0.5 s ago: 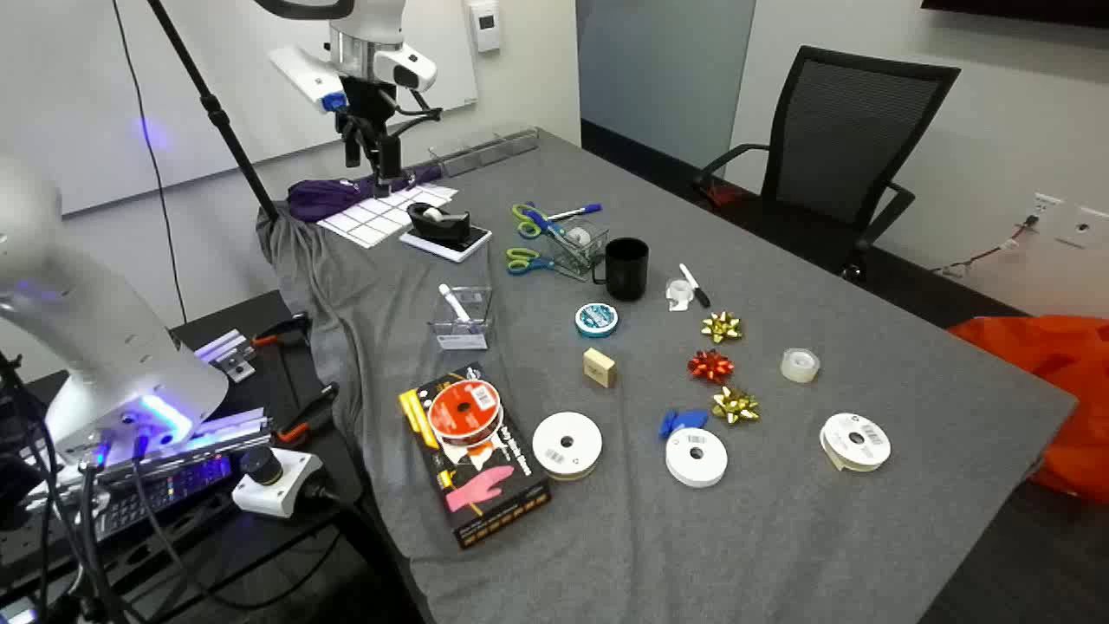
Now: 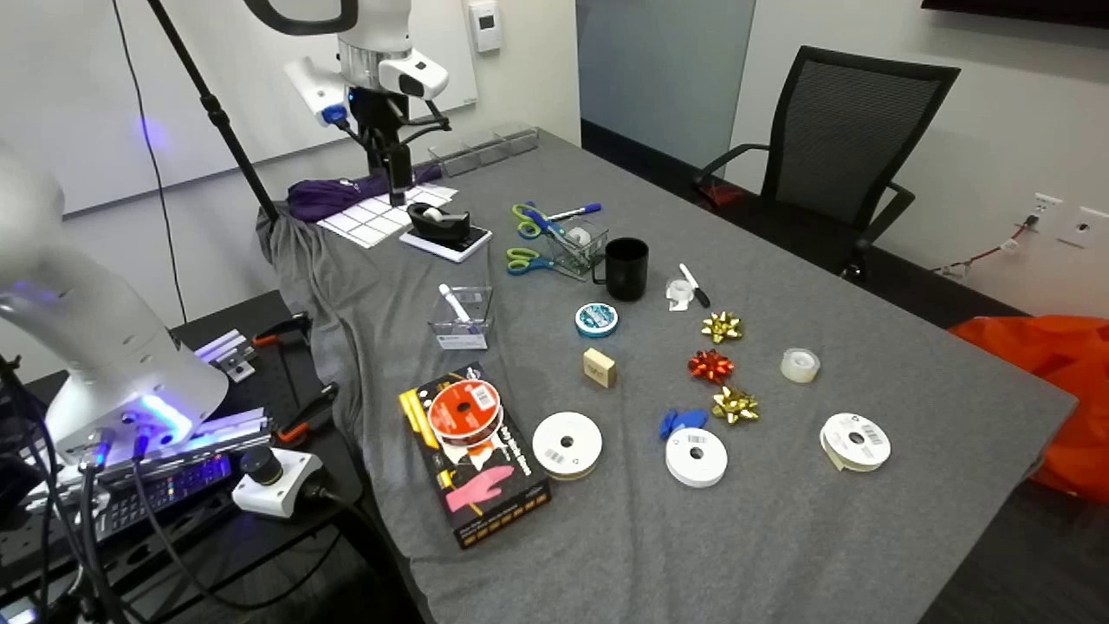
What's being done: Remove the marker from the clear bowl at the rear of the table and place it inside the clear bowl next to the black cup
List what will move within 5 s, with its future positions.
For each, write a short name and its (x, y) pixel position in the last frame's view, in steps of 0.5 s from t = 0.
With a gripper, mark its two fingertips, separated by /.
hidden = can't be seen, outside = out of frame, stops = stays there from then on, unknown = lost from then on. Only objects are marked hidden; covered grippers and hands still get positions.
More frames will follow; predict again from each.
white marker with purple cap: (456, 307) (456, 307) (456, 307) (456, 307) (456, 307) (456, 307) (456, 307) (456, 307) (455, 307) (454, 303) (456, 248)
gripper: (399, 203)/(378, 175) (413, 231)/(413, 198) (422, 251)/(438, 219) (422, 254)/(441, 222) (427, 278)/(455, 246) (434, 296)/(470, 269) (444, 315)/(468, 300) (453, 325)/(467, 316) (460, 326)/(467, 322) (447, 304)/(453, 300) (448, 241)/(455, 237)

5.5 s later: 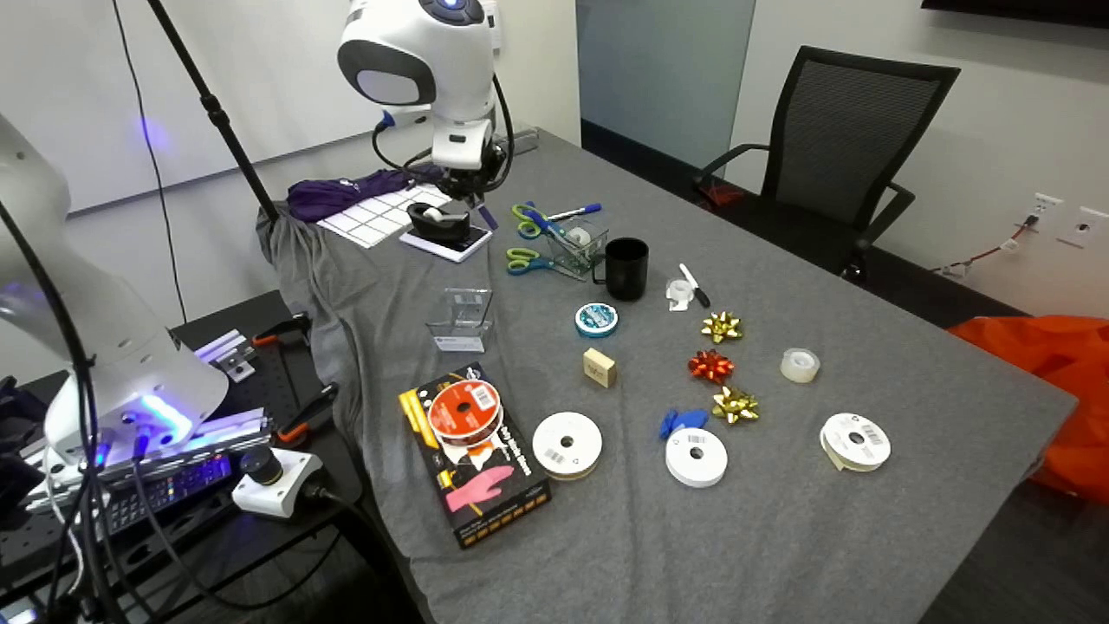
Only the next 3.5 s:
white marker with purple cap: (480, 208) (518, 212) (546, 217) (565, 225) (568, 237) stops
gripper: (473, 206)/(479, 202) (509, 208)/(514, 203) (541, 215)/(545, 209) (562, 223)/(567, 219) (560, 230)/(566, 227) (563, 237)/(568, 234) (562, 238)/(575, 231) (552, 227)/(581, 205)

